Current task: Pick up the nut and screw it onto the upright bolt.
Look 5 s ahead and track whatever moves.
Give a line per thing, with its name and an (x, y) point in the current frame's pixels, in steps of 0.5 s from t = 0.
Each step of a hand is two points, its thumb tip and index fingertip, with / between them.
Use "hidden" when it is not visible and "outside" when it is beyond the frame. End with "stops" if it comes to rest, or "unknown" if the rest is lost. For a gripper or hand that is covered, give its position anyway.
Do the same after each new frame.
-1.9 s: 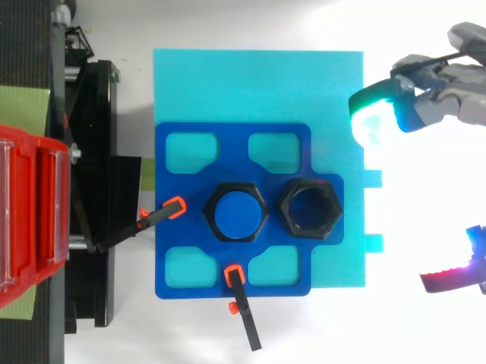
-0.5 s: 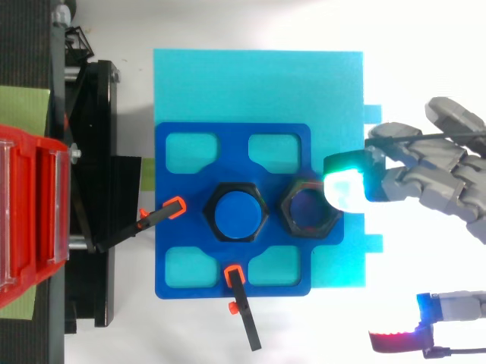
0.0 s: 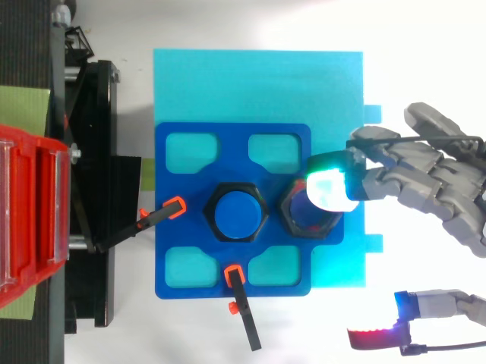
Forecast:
five-fingered robot hand: (359, 312)/(322, 191) (353, 289)/(319, 168) (350, 284)/(316, 163) (346, 272)/(313, 153) (345, 259)/(315, 139) (345, 262)/(315, 141) (345, 264)/(315, 143) (334, 263)/(305, 148) (330, 259)/(301, 147) (328, 257)/(301, 148) (327, 256)/(301, 152)

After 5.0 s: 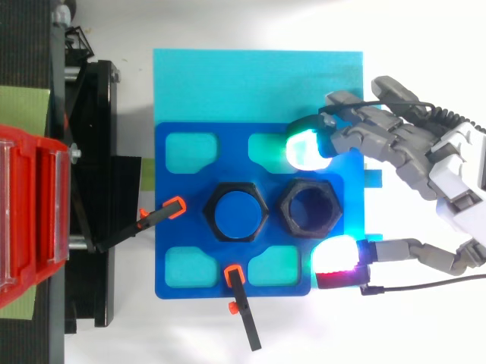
black hex nut: (311, 209) (309, 206) (308, 204) (308, 203) (307, 202) stops
five-fingered robot hand: (327, 256)/(301, 152) (325, 252)/(303, 157) (325, 253)/(303, 154) (325, 250)/(303, 153) (325, 247)/(304, 151) (324, 245)/(305, 150) (323, 247)/(304, 150) (321, 248)/(303, 149) (320, 250)/(303, 149) (317, 251)/(300, 150) (317, 245)/(301, 149)

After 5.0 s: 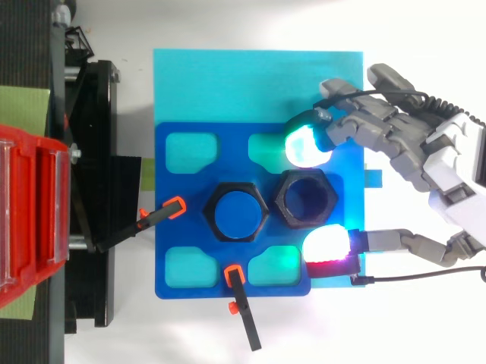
black hex nut: (305, 199) (305, 196) (304, 193) (304, 193) (304, 193) (302, 192) (304, 193) (303, 218) (326, 209) (358, 173) (322, 187)
five-fingered robot hand: (317, 245)/(301, 149) (319, 241)/(301, 146) (319, 237)/(301, 144) (319, 237)/(301, 144) (319, 238)/(301, 144) (312, 238)/(291, 143) (310, 240)/(289, 147) (310, 267)/(288, 172) (338, 262)/(308, 157) (378, 240)/(336, 110) (346, 253)/(298, 125)

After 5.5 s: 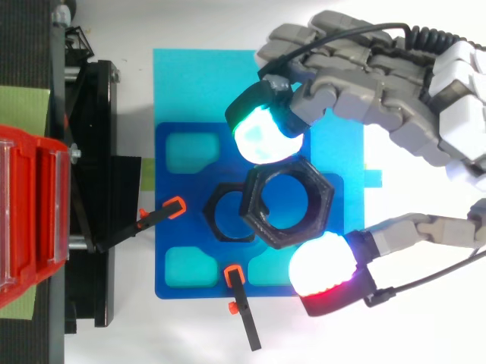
black hex nut: (286, 202) (267, 195) (255, 198) (251, 206) stops
five-fingered robot hand: (313, 265)/(260, 140) (295, 256)/(241, 136) (281, 255)/(227, 141) (276, 262)/(224, 152) (276, 265)/(224, 155) (276, 264)/(225, 155) (276, 262)/(223, 154) (276, 260)/(221, 152) (276, 260)/(221, 153) stops

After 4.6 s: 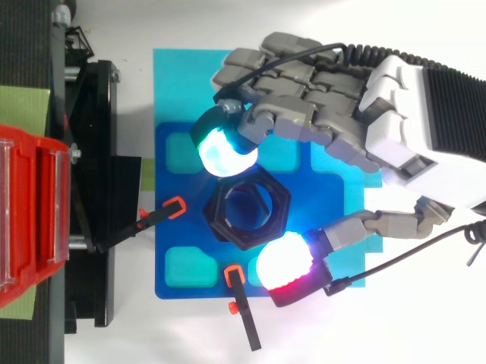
black hex nut: (249, 207) (249, 208) (248, 209) (241, 217) (235, 225) (237, 222) (239, 219) (241, 217) stops
five-fingered robot hand: (276, 261)/(222, 156) (276, 262)/(222, 157) (276, 263)/(221, 158) (260, 273)/(207, 172) (245, 284)/(194, 187) (250, 281)/(195, 185) (254, 279)/(197, 184) (257, 276)/(198, 181) (258, 273)/(198, 176) (258, 270)/(198, 171) (260, 284)/(165, 164)

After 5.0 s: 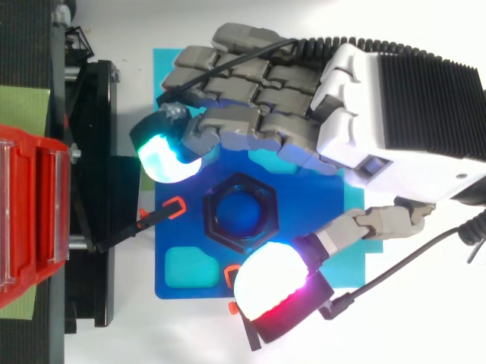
five-fingered robot hand: (260, 284)/(165, 164) (263, 302)/(169, 190) (265, 330)/(180, 223) (267, 350)/(188, 248) (266, 338)/(187, 243) (265, 327)/(186, 238) (266, 311)/(188, 228) (275, 280)/(201, 202) (285, 249)/(215, 176) (294, 225)/(221, 156) (302, 234)/(201, 161)

